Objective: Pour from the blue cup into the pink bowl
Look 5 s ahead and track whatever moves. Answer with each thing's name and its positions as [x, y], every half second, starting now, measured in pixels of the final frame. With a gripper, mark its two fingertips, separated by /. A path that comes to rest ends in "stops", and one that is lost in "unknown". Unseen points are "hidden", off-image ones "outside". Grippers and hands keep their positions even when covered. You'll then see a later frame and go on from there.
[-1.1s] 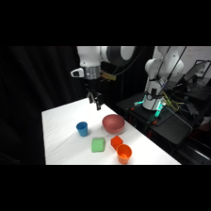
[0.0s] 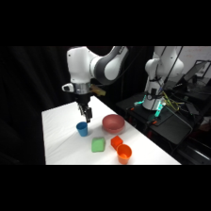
blue cup: [82, 129] [82, 129] [82, 129] [83, 124] [84, 118] [86, 113] [100, 109] [113, 110] [116, 111] [114, 112] [109, 113]
gripper: [83, 114]/[88, 122] [83, 125]/[89, 132] [85, 130]/[90, 137] [86, 133]/[87, 133] [86, 130]/[87, 131] [88, 115]/[89, 116] [103, 111]/[104, 111] [116, 110]/[117, 110] [118, 110]/[118, 110] [115, 113]/[115, 112] [113, 113]/[113, 113]

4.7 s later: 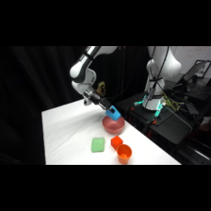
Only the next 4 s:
blue cup: [113, 113] [106, 113] [98, 112] [92, 118] [87, 124] [83, 130] stops
gripper: [115, 112]/[115, 112] [109, 114]/[109, 114] [100, 113]/[100, 114] [84, 115]/[84, 116] [80, 127]/[80, 128] [83, 133]/[83, 134] [84, 130]/[84, 135] [85, 122]/[85, 132] [84, 104]/[85, 112]

